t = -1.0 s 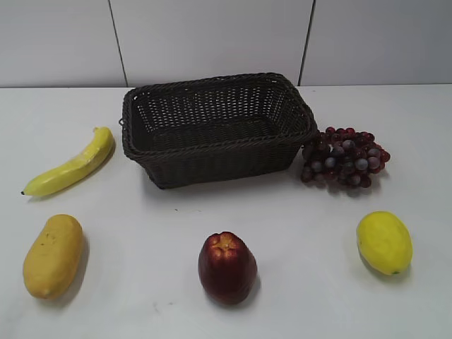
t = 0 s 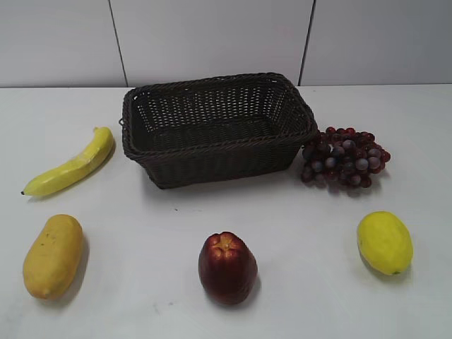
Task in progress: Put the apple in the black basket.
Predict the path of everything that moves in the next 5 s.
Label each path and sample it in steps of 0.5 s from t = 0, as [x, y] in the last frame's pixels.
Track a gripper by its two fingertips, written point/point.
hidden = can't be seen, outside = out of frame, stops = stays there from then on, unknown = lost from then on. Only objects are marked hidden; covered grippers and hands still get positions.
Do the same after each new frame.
dark red apple: [227, 268] [227, 268] [227, 268] [228, 269] [228, 269] [227, 273] [216, 240] [199, 188] [190, 139] [216, 108] [218, 122]
robot's right gripper: outside outside [302, 215]/[344, 192] [222, 264]/[262, 222] [204, 273]/[240, 229] [203, 283]/[237, 241] [207, 284]/[236, 248] [199, 261]/[229, 226] [171, 126]/[206, 99] [212, 84]/[244, 66] [206, 138]/[232, 121]

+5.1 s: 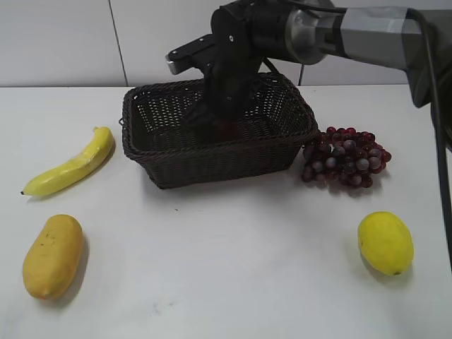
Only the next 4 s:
robot's right gripper: [204, 137]/[230, 121] [198, 126]/[230, 108] [217, 19]/outside [315, 11]/outside outside outside outside outside outside

